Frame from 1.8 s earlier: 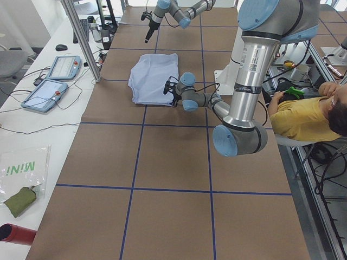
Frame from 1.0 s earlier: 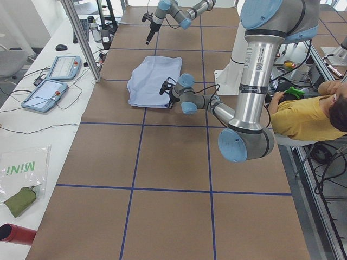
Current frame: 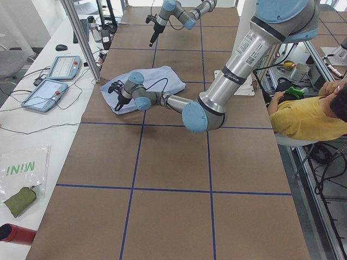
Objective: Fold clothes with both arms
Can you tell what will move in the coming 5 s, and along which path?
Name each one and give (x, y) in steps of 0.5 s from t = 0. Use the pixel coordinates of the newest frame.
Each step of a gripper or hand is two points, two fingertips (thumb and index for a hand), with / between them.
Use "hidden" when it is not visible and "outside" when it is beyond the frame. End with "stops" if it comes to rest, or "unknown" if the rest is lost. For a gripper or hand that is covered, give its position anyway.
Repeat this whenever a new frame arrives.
light blue shirt: (142, 89) (140, 91) (137, 92) (135, 94) stops
human hand on the right: (325, 93)/(320, 92) (313, 93)/(308, 92) (301, 93)/(296, 91) (288, 94)/(284, 90) (288, 94)/(284, 90) (288, 94)/(284, 90) (289, 94)/(284, 91) (289, 95)/(285, 92) (289, 95)/(285, 92) stops
robot's left gripper: (117, 112)/(117, 112) (106, 114)/(107, 113) (106, 117)/(114, 110) (107, 118)/(116, 110) (108, 118)/(116, 111) (108, 118)/(116, 111) (108, 118)/(117, 111) (108, 118)/(117, 110) (117, 109)/(125, 100) (150, 99)/(153, 87) (174, 99)/(174, 87)
robot's right gripper: (151, 47)/(154, 42) (153, 49)/(157, 45) (158, 57)/(164, 52) (163, 67)/(170, 63) (164, 73)/(171, 69) (164, 73)/(170, 71) (165, 74)/(169, 71) (167, 73)/(167, 73) stops

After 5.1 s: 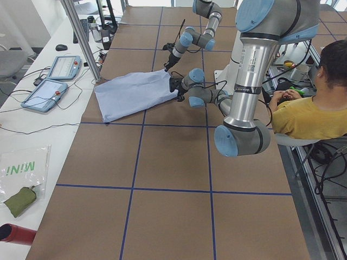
light blue shirt: (135, 94) (135, 94) (136, 94) (138, 92) (148, 88) (163, 84) (170, 82) (170, 82) (168, 83) (166, 84) (163, 86)
robot's left gripper: (177, 100)/(176, 88) (179, 98)/(178, 90) (178, 96)/(177, 90) (178, 90)/(178, 90) (189, 78)/(189, 78) (202, 70)/(202, 70) (206, 67)/(206, 66) (199, 62)/(199, 62) (181, 63)/(181, 63) (159, 75)/(159, 75) (151, 82)/(151, 82)
robot's right gripper: (166, 71)/(166, 71) (166, 71)/(166, 71) (166, 71)/(166, 71) (167, 69)/(167, 69) (185, 61)/(185, 61) (204, 53)/(204, 53) (205, 47)/(205, 47) (193, 46)/(193, 46) (181, 42)/(181, 42) (166, 52)/(166, 52) (156, 60)/(156, 60)

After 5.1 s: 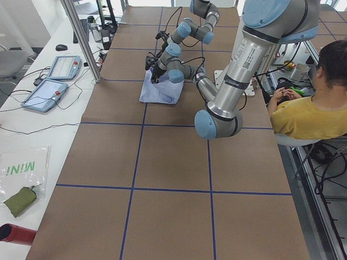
robot's left gripper: (150, 83)/(150, 83) (146, 89)/(146, 89) (144, 91)/(144, 91) (139, 93)/(143, 85) (136, 96)/(143, 87) (132, 108)/(142, 99) (130, 135)/(142, 125) (136, 164)/(148, 151) (150, 184)/(159, 167) (158, 188)/(166, 170) (154, 186)/(162, 168)
robot's right gripper: (154, 62)/(155, 62) (152, 64)/(152, 64) (151, 67)/(151, 67) (146, 66)/(148, 63) (149, 70)/(155, 65) (152, 62)/(156, 55) (152, 36)/(154, 28) (157, 12)/(156, 5) (169, 1)/outside (181, 3)/outside (181, 1)/outside

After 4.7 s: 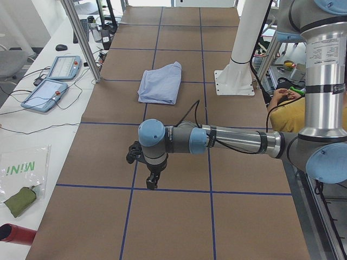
robot's left gripper: (155, 186)/(163, 168) (153, 187)/(161, 168) (154, 188)/(162, 169) (156, 189)/(164, 170) (156, 189)/(164, 170) (156, 190)/(164, 170) (156, 190)/(164, 170) (158, 191)/(165, 172) (161, 194)/(168, 175) (165, 197)/(171, 177) (165, 197)/(172, 177)

